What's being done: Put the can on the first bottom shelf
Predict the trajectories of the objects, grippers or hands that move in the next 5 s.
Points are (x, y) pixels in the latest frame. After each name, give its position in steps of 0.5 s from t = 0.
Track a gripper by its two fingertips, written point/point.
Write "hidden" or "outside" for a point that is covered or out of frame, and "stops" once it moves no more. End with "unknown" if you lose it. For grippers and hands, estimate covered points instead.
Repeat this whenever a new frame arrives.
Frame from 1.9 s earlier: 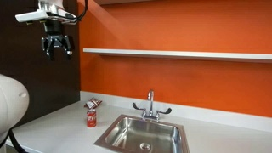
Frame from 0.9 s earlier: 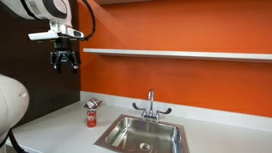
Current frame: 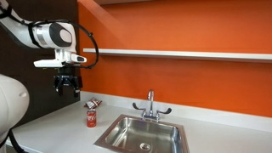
gripper: (76, 96)/(61, 96) (77, 106)/(62, 105) (78, 116)/(64, 115) (83, 122)/(69, 120) (87, 123)/(74, 121) (93, 120)/(81, 118) (95, 117)/(84, 115) (95, 116)/(84, 114) (96, 117)/(86, 114) (96, 118)/(87, 115) (96, 118)/(89, 116)

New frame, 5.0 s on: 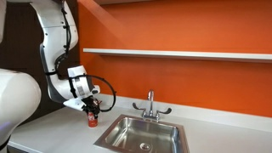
red soda can: (92, 119) (91, 119) (88, 117) (85, 110) (77, 101) (74, 91) (72, 76) (71, 61) (73, 44) (79, 32) (87, 29)
gripper: (96, 118)/(89, 116) (96, 118)/(89, 116) (92, 117)/(85, 115) (90, 109)/(83, 108) (82, 100)/(75, 99) (78, 90)/(71, 89) (76, 76)/(69, 75) (75, 60)/(68, 60) (77, 43)/(70, 43) (83, 28)/(76, 30) (93, 26)/(86, 28)

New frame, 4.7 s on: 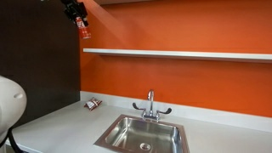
red soda can: (83, 28) (90, 30) (98, 32) (103, 34) (105, 37) (107, 38) (108, 39) (109, 40) (110, 41) stops
gripper: (88, 25)/(81, 27) (96, 27)/(90, 29) (103, 31)/(97, 33) (108, 33)/(102, 35) (110, 36)/(104, 38) (111, 38)/(105, 40) (112, 40)/(106, 41) (113, 40)/(107, 41) (114, 40)/(108, 41) (114, 40)/(109, 42) (116, 41)/(110, 42)

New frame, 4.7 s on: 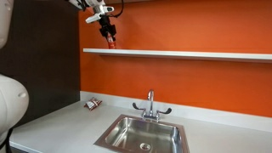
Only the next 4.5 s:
gripper: (115, 41)/(109, 42) (117, 41)/(110, 42) (118, 41)/(110, 43) (116, 40)/(108, 41) (113, 39)/(104, 40) (107, 36)/(98, 37) (101, 35)/(91, 37) (94, 37)/(84, 40) (90, 43)/(80, 45) (88, 51)/(78, 53)

